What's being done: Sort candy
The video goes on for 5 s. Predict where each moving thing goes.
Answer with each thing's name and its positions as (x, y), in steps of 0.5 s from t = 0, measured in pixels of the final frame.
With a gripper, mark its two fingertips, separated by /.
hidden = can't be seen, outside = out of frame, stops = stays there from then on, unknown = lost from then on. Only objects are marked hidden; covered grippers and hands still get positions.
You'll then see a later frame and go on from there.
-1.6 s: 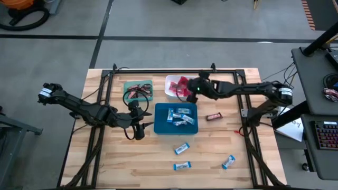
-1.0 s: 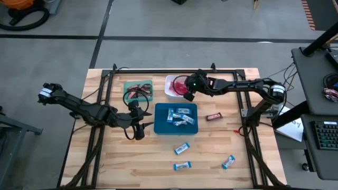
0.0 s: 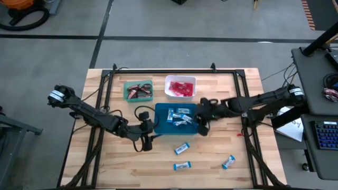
robot's left gripper: (160, 127)/(161, 134) (169, 141)/(169, 148) (171, 146)/(172, 153) (180, 150)/(181, 157) (179, 148)/(181, 154) (179, 145)/(181, 152) (178, 145)/(179, 152) (177, 146)/(179, 151) (178, 148)/(179, 151) (179, 150)/(179, 153) (176, 144)/(176, 148)
robot's right gripper: (191, 120)/(191, 117) (199, 147)/(199, 145) (201, 155)/(201, 153) stops

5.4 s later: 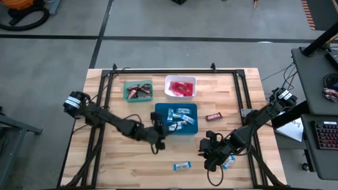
blue and white candy bar: (174, 127) (168, 122) (165, 121) (164, 125) stops
brown candy bar: (214, 117) (214, 117) (214, 117) (214, 117) (214, 117) (214, 117) hidden hidden hidden hidden (201, 116)
robot's left gripper: (171, 126)/(171, 129) (170, 116)/(171, 121) (169, 114)/(170, 121) (166, 113)/(166, 121) (158, 113)/(159, 122) (154, 109)/(155, 117) (154, 109)/(155, 117) (154, 110)/(155, 118) (155, 111)/(156, 119) (158, 113)/(159, 121) (172, 118)/(173, 126)
robot's right gripper: (199, 155)/(199, 152) (199, 155)/(199, 152) (200, 147)/(201, 144) (204, 146)/(205, 143) (219, 130)/(219, 127) (216, 126)/(215, 120) (216, 120)/(216, 114) (213, 120)/(214, 114) (212, 119)/(212, 116) (211, 120)/(211, 119) (200, 117)/(200, 116)

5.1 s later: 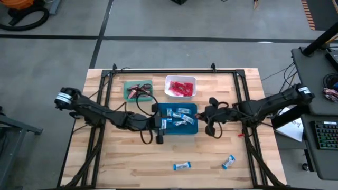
brown candy bar: (201, 116) (189, 118) (187, 119) (187, 119) (184, 117) (168, 106) (147, 88) (141, 86) (141, 88) stops
robot's left gripper: (175, 118)/(175, 126) (183, 117)/(183, 123) (185, 117)/(186, 123) (187, 117)/(187, 120) (186, 118)/(186, 118) (175, 103)/(175, 104) (149, 82)/(149, 82) (139, 83)/(140, 84) (140, 85)/(141, 85) (139, 86)/(143, 87) (149, 90)/(152, 94)
robot's right gripper: (197, 117)/(197, 116) (187, 120)/(187, 119) (186, 119)/(186, 118) (186, 119)/(186, 118) (186, 121)/(187, 116) stops

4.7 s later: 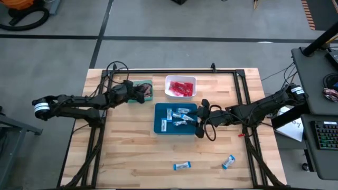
blue and white candy bar: (229, 162) (229, 162) (229, 162) (229, 162) (229, 162) (228, 163) (228, 165) (227, 165) (226, 164) (225, 165) (218, 164)
robot's left gripper: (142, 87)/(146, 89) (153, 94)/(155, 98) (152, 96)/(155, 101) stops
robot's right gripper: (186, 120)/(188, 114) (187, 128)/(189, 123) (204, 144)/(207, 141) (226, 159)/(230, 156) (232, 164)/(232, 157) (231, 162)/(231, 161) (227, 159)/(227, 159) (225, 161)/(225, 160) (226, 169)/(226, 161) (225, 168)/(225, 164) (219, 167)/(219, 166)

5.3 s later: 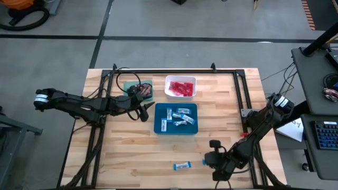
blue and white candy bar: (210, 162) (192, 147) (186, 139) (180, 131) (177, 128) stops
robot's left gripper: (152, 97)/(154, 102) (152, 97)/(154, 102) (152, 99)/(155, 104) (153, 101)/(155, 106) (158, 113)/(159, 119) (165, 135)/(166, 141) (171, 151)/(170, 158) (175, 160)/(174, 167) (179, 163)/(179, 170) (181, 160)/(181, 169) (181, 160)/(182, 169)
robot's right gripper: (207, 163)/(207, 162) (188, 147)/(188, 146) (182, 129)/(182, 128) (183, 120)/(183, 118) (180, 121)/(182, 115) (185, 149)/(185, 143) (198, 171)/(197, 164) (194, 163)/(194, 157) (193, 165)/(193, 159) stops

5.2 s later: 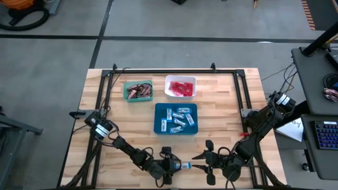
blue and white candy bar: (182, 166) (182, 165) (178, 160) (175, 146) (171, 125) (167, 109) (166, 110) (162, 113) stops
robot's left gripper: (181, 161)/(181, 168) (181, 164)/(181, 167) (179, 162)/(179, 165) (169, 143)/(169, 146) (167, 116)/(167, 120) (167, 109)/(167, 112) (167, 108)/(168, 112) (167, 109)/(168, 115) (157, 115)/(156, 119) (140, 113)/(140, 113) (135, 111)/(135, 111)
robot's right gripper: (193, 165)/(193, 159) (193, 165)/(193, 159) (193, 165)/(193, 159) (192, 164)/(192, 158) (183, 146)/(183, 141) (186, 130)/(186, 125) (188, 128)/(189, 124) (188, 129)/(189, 124) (184, 129)/(184, 124) (191, 119)/(191, 116) (204, 111)/(204, 110)

